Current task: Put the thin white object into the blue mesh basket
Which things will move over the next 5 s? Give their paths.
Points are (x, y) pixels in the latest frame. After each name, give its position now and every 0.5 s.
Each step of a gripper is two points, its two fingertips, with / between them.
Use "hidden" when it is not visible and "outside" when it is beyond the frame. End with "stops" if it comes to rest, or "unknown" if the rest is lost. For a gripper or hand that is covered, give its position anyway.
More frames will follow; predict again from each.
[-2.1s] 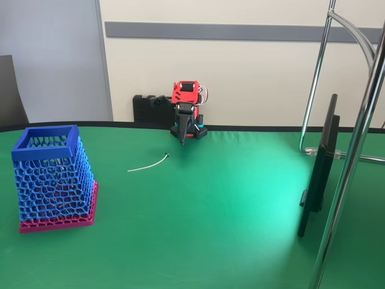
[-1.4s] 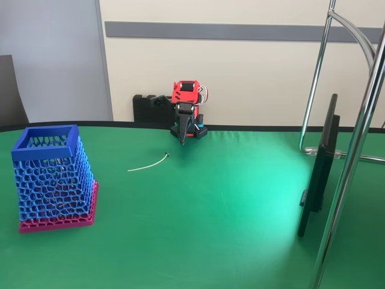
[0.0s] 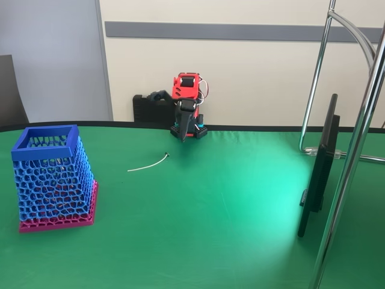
gripper: (183, 143)/(183, 143) (186, 129)/(186, 129) (182, 134)/(182, 134) (169, 136)/(169, 136) (163, 140)/(167, 141) (166, 148)/(171, 150) (165, 151)/(170, 153) (163, 154)/(167, 156) (165, 156)/(168, 157) stops

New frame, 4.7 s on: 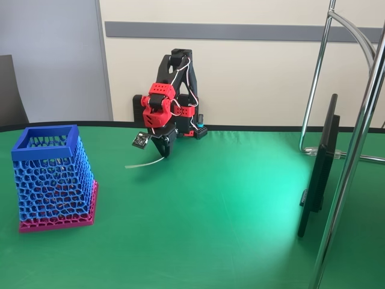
thin white wick with metal tab: (148, 164) (147, 163) (149, 162) (148, 157) (138, 145) (124, 130) (104, 110) (77, 101) (49, 91) (36, 90) (32, 94)
gripper: (165, 157)/(167, 158) (165, 157)/(166, 157) (167, 158)/(168, 158) (169, 157)/(170, 157) (161, 151)/(161, 151) (149, 142)/(149, 142) (127, 126)/(127, 125) (89, 111)/(89, 111) (59, 104)/(59, 104) (44, 111)/(44, 110) (40, 111)/(41, 111)

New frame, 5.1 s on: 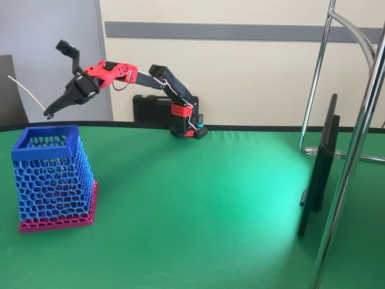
thin white wick with metal tab: (31, 95) (32, 86) (32, 77) (33, 69) (32, 80) (31, 92) (34, 90) (38, 84) (52, 79) (82, 74) (113, 77)
gripper: (40, 112)/(41, 110) (33, 103)/(39, 94) (33, 113)/(49, 115) (32, 97)/(51, 113) (32, 88)/(52, 107) (37, 117)/(56, 130) (30, 78)/(47, 89) (36, 123)/(54, 141) (60, 93)/(83, 96) (93, 81)/(103, 79) (136, 96)/(146, 94)

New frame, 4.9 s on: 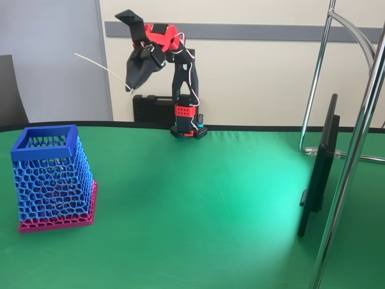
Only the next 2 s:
thin white wick with metal tab: (106, 69) (141, 108) (158, 146) (165, 169) (169, 179)
gripper: (127, 90)/(134, 88) (162, 124)/(173, 121) (172, 138)/(177, 134) (173, 146)/(175, 144) (173, 145)/(173, 144)

